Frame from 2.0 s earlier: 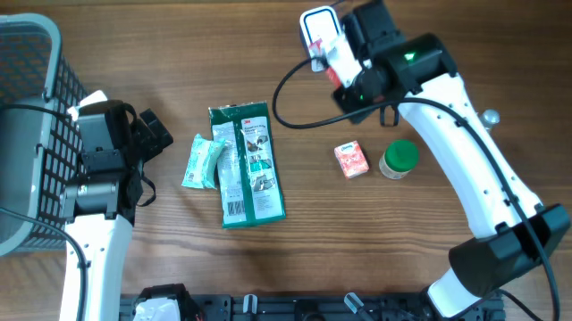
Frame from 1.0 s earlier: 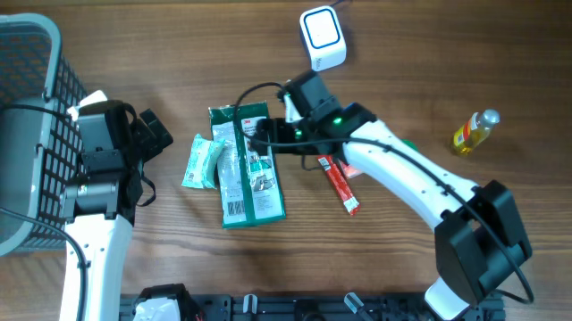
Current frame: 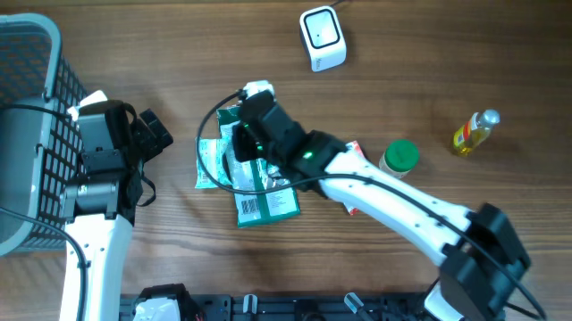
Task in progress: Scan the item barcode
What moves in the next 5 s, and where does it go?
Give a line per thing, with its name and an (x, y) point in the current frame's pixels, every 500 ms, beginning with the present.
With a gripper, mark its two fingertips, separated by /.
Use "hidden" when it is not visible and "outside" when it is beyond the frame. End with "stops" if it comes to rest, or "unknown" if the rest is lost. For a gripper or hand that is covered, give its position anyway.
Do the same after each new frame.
small light teal packet: (214, 163) (209, 161) (252, 158) (266, 155) (264, 164) (261, 164) (258, 161) (255, 159) (256, 161) stops
robot's right gripper: (237, 130)/(237, 130) (209, 172)/(218, 168) (266, 161)/(267, 160) (268, 152)/(268, 152) (263, 187)/(263, 187) (257, 165)/(257, 165) (256, 160)/(256, 160) (243, 179)/(243, 179) (257, 167)/(257, 167) (259, 174)/(261, 174) (276, 161)/(280, 160)

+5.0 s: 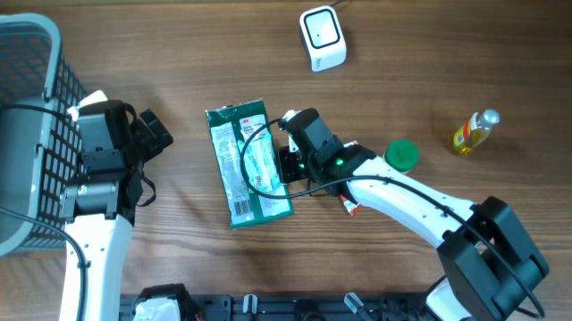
small light teal packet: (260, 163) (260, 163) (253, 169) (240, 182) (238, 180) (239, 175) (238, 176) (236, 177) (256, 141) (290, 81) (324, 21)
green 3M gloves package: (248, 164) (248, 164) (245, 165) (240, 166) stops
robot's right gripper: (276, 161)/(280, 160) (266, 157)/(281, 153) (259, 171)/(276, 169) (210, 214)/(229, 210) (258, 144)/(279, 137) (254, 161)/(272, 155) (245, 172)/(264, 167) (245, 174)/(258, 171) (248, 161)/(249, 161) (285, 61)/(286, 60) (324, 0)/outside

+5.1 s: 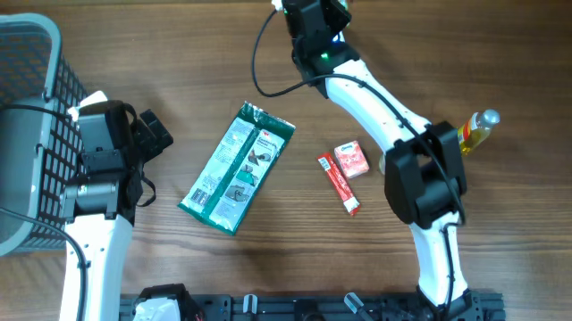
red stick sachet: (339, 185) (339, 185) (339, 185) (341, 186) (345, 190) (347, 192) (349, 194) stops
small light teal packet: (331, 9) (332, 17) hidden hidden (314, 164) (320, 162) (325, 161) stops
green 3M gloves package: (237, 169) (237, 169) (237, 169) (237, 169) (237, 169) (239, 168) (245, 168) (253, 167) (270, 164) (271, 163) (271, 154)
small pink-red tissue pack: (351, 159) (351, 159) (351, 159) (352, 159) (354, 159) (357, 160) (361, 160) stops
robot's right gripper: (332, 4)/(333, 3) (332, 18)/(333, 17) (318, 38)/(319, 37) (321, 58)/(322, 57) (302, 136)/(322, 125) (303, 159)/(312, 158) (211, 167)/(225, 165) (249, 198)/(263, 194) (262, 180)/(294, 174) (269, 183)/(302, 186) (268, 190)/(290, 191)

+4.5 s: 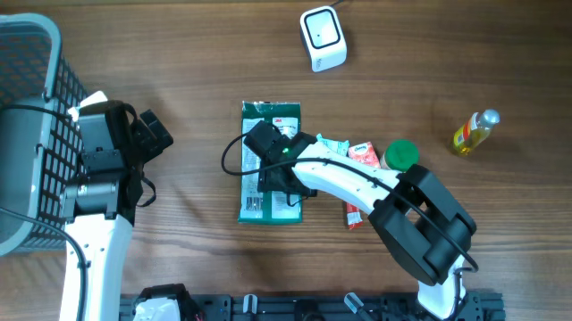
green 3M gloves package: (271, 163) (271, 154) (271, 145) (271, 140) (268, 151) stops
robot's left gripper: (110, 150)/(152, 125) (110, 150)/(152, 125) (110, 150)/(152, 125) (110, 150)/(152, 125) (110, 150)/(152, 125) (110, 150)/(152, 125) (110, 150)/(152, 125) (110, 150)/(152, 125) (179, 125)/(179, 125) (233, 134)/(233, 134) (234, 156)/(234, 156)
robot's right gripper: (269, 183)/(302, 186) (268, 190)/(290, 191) (276, 184)/(277, 184) (277, 164)/(277, 164) (278, 179)/(289, 178) (270, 181)/(296, 180) (271, 183)/(298, 182) (271, 183)/(298, 182) (270, 181)/(297, 181) (270, 182)/(296, 181) (274, 176)/(297, 177)

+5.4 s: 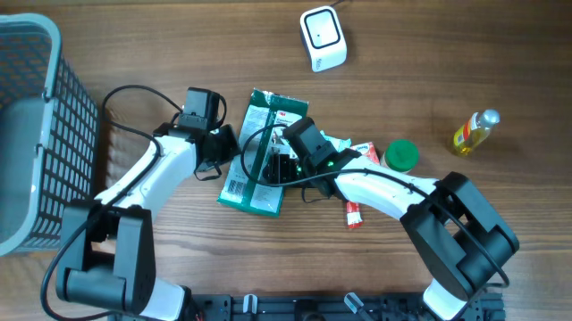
green 3M gloves package: (264, 152) (267, 152) (269, 151) (270, 150) (283, 114) (318, 15) (330, 9) (326, 18) (336, 29) (293, 106) (274, 148)
robot's left gripper: (232, 151)/(232, 151) (238, 161)/(238, 161) (238, 161)/(238, 161) (233, 158)/(233, 158) (173, 139)/(204, 116) stops
robot's right gripper: (265, 174)/(287, 175) (265, 174)/(287, 175) (261, 169)/(281, 174) (259, 168)/(261, 168) (279, 139)/(279, 139) outside outside (313, 13)/(313, 12) (315, 12)/(315, 11) (293, 146)/(298, 147) (279, 147)/(316, 148)

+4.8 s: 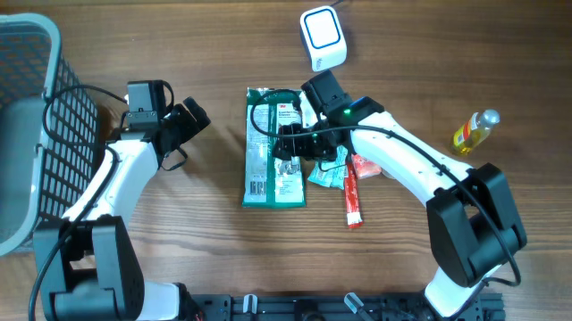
robot's left gripper: (173, 139)/(204, 115) (173, 139)/(204, 115) (173, 139)/(204, 115) (173, 139)/(204, 115) (173, 139)/(204, 115) (173, 139)/(204, 115) (172, 137)/(203, 114) (88, 158)/(130, 143) (78, 173)/(115, 174) (138, 175)/(177, 164) (151, 174)/(195, 171)
robot's right gripper: (275, 153)/(303, 154) (276, 142)/(314, 142) (297, 103)/(342, 96) (472, 179)/(550, 166) (412, 162)/(468, 151) (399, 170)/(447, 160) stops

